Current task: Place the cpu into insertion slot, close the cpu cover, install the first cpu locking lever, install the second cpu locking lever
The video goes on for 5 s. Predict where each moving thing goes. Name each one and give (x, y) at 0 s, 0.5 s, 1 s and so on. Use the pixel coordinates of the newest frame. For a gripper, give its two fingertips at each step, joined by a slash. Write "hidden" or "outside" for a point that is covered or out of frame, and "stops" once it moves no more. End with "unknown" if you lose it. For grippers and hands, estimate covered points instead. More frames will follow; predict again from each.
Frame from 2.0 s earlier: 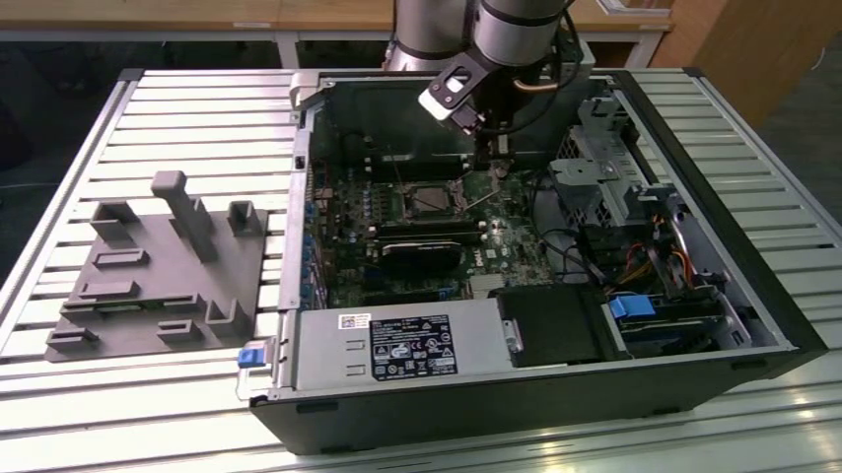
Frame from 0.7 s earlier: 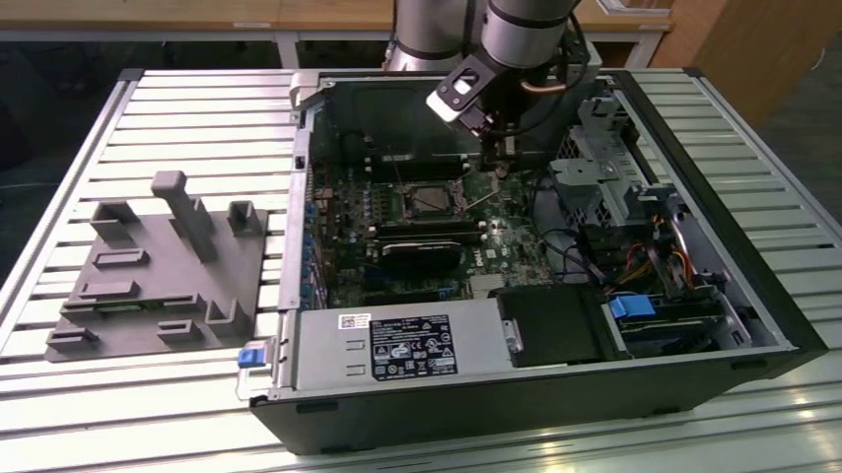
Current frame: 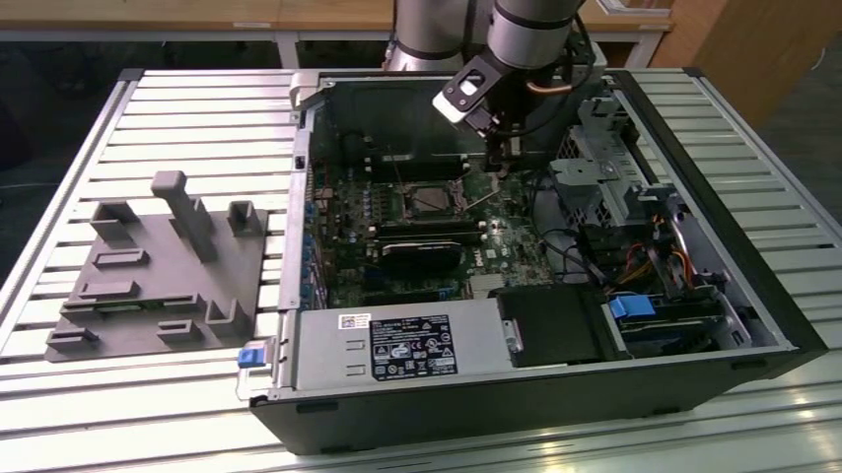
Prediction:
gripper: (492, 176)/(492, 176) (497, 176)/(497, 176) (502, 176)/(502, 176) (506, 175)/(506, 175) (507, 175)/(507, 175) (509, 175)/(509, 175) (509, 178)/(509, 177) (508, 179)/(508, 179) (506, 179)/(506, 179) (498, 180)/(498, 180) (488, 181)/(488, 180)

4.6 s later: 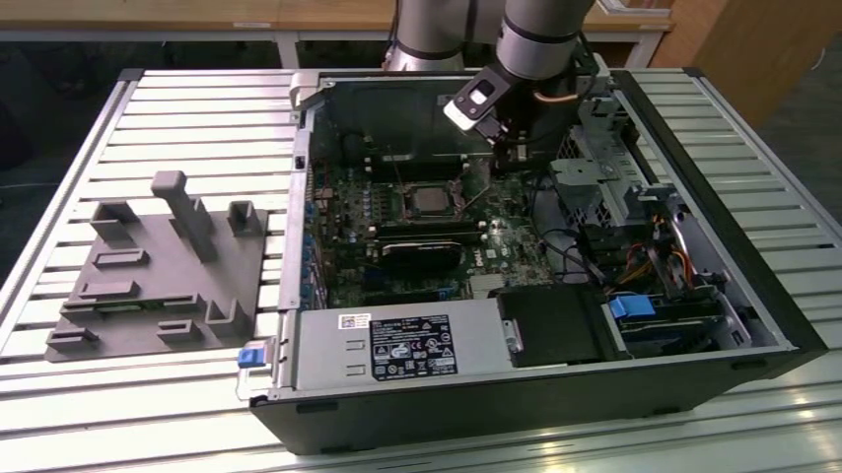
metal cpu socket cover: (474, 183) (463, 185) (453, 186) (442, 188) (433, 196) stops
gripper: (496, 180)/(496, 180) (485, 181)/(485, 180) (475, 181)/(475, 181) (465, 182)/(464, 182) (456, 182)/(456, 182) (450, 183)/(450, 182) (448, 185)/(448, 185) (447, 189)/(447, 188) (442, 191)/(442, 190) (433, 193)/(433, 192) (427, 195)/(427, 195)

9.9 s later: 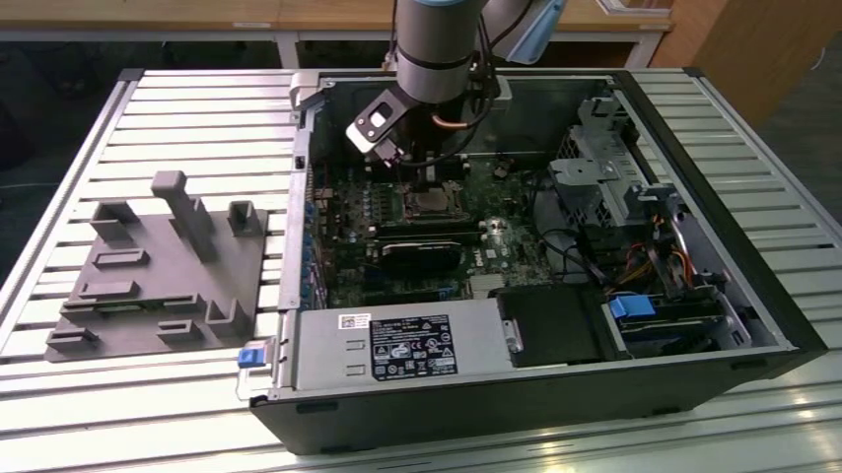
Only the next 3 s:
gripper: (421, 198)/(421, 197) (421, 197)/(421, 197) (421, 195)/(421, 194) (422, 191)/(422, 191) (422, 188)/(422, 188) (425, 176)/(425, 176) (425, 171)/(425, 171)

